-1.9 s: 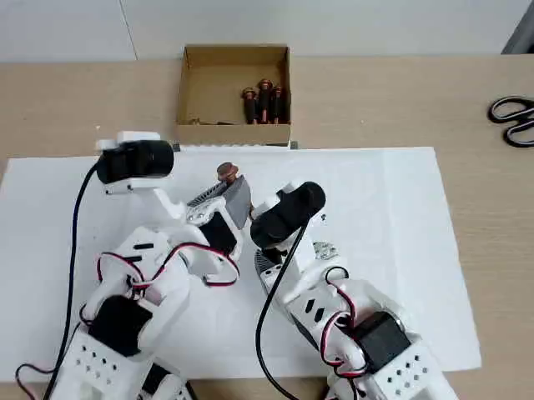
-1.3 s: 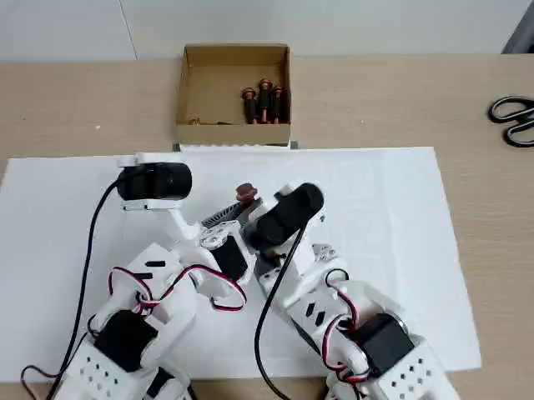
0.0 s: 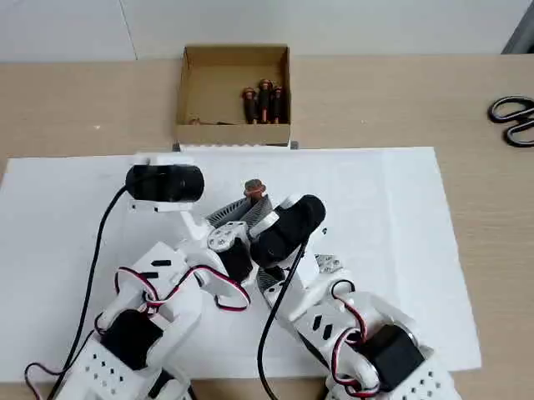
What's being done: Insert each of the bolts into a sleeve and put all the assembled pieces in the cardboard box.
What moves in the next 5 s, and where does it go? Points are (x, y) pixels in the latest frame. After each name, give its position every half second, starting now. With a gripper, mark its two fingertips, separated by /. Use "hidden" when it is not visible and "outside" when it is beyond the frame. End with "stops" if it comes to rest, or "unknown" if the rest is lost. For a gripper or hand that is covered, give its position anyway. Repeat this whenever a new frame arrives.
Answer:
copper-colored bolt: (261, 208) (258, 208) (259, 209) (259, 211) (260, 211) (256, 209) (250, 206) hidden hidden hidden hidden
left gripper: (251, 199)/(266, 196) (247, 197)/(262, 194) (249, 199)/(265, 196) (252, 200)/(268, 198) (253, 200)/(270, 198) (247, 197)/(264, 195) (239, 194)/(257, 192) (244, 203)/(261, 202) (251, 215)/(267, 215) (258, 227)/(274, 228) (258, 224)/(274, 227)
right gripper: (259, 249)/(275, 241) (259, 248)/(275, 240) (263, 247)/(278, 238) (266, 245)/(281, 237) (267, 245)/(282, 237) (266, 242)/(281, 234) (264, 239)/(279, 231) (262, 236)/(277, 228) (259, 234)/(274, 226) (256, 232)/(271, 223) (256, 230)/(271, 222)

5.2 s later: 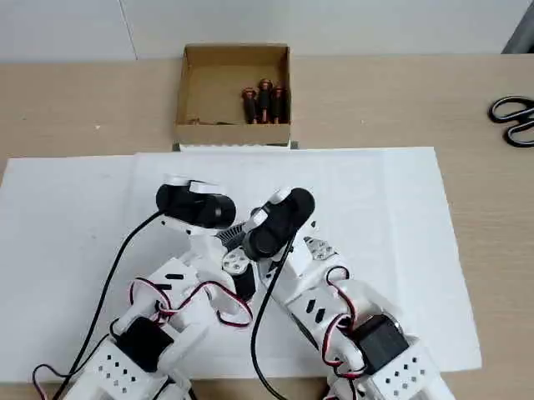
copper-colored bolt: hidden hidden hidden hidden (272, 222) (301, 213) hidden hidden hidden hidden hidden
left gripper: (259, 223)/(274, 226) (254, 220)/(273, 236) (249, 217)/(272, 245) (237, 211)/(255, 232) (188, 207)/(196, 206) (171, 208)/(179, 207) (172, 222)/(179, 221) (174, 232)/(181, 232) (170, 232)/(177, 232) (165, 232)/(172, 232) (165, 232)/(172, 232)
right gripper: (256, 230)/(271, 222) (258, 230)/(273, 222) (259, 230)/(274, 222) (260, 230)/(275, 222) (263, 223)/(278, 216) (292, 211)/(307, 205) (300, 157)/(314, 152) (288, 99)/(301, 94) (250, 84)/(262, 79) (220, 96)/(238, 85) (217, 102)/(248, 80)

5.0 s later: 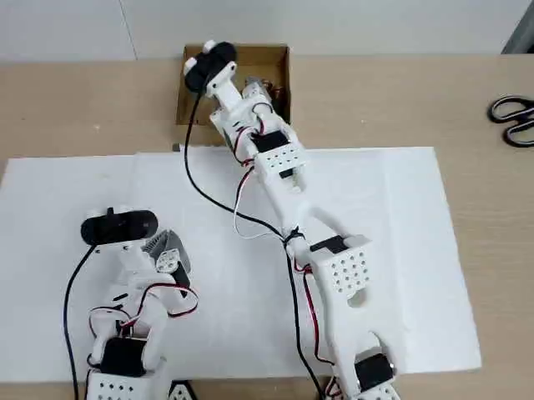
left gripper: (165, 232)/(172, 232) (165, 232)/(172, 232) (174, 232)/(181, 232) (155, 237)/(162, 236) (154, 234)/(160, 234) (138, 216)/(144, 216) (133, 211)/(140, 212) (134, 212)/(141, 212) (137, 212)/(144, 213) (149, 216)/(156, 217) (151, 221)/(157, 222)
right gripper: (217, 102)/(248, 80) (215, 101)/(245, 84) (242, 102)/(272, 87) (300, 123)/(330, 118) (349, 209)/(362, 208) (359, 212)/(368, 213) (342, 198)/(350, 199) (324, 222)/(332, 221) (325, 235)/(333, 234) (334, 237)/(342, 235) (334, 237)/(342, 235)

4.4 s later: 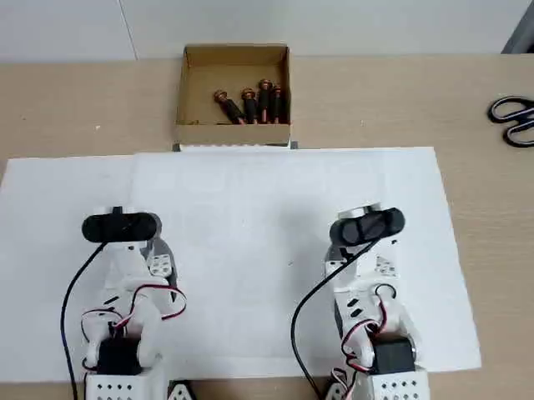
left gripper: (149, 215)/(155, 216) (150, 220)/(157, 221) (152, 225)/(159, 226) stops

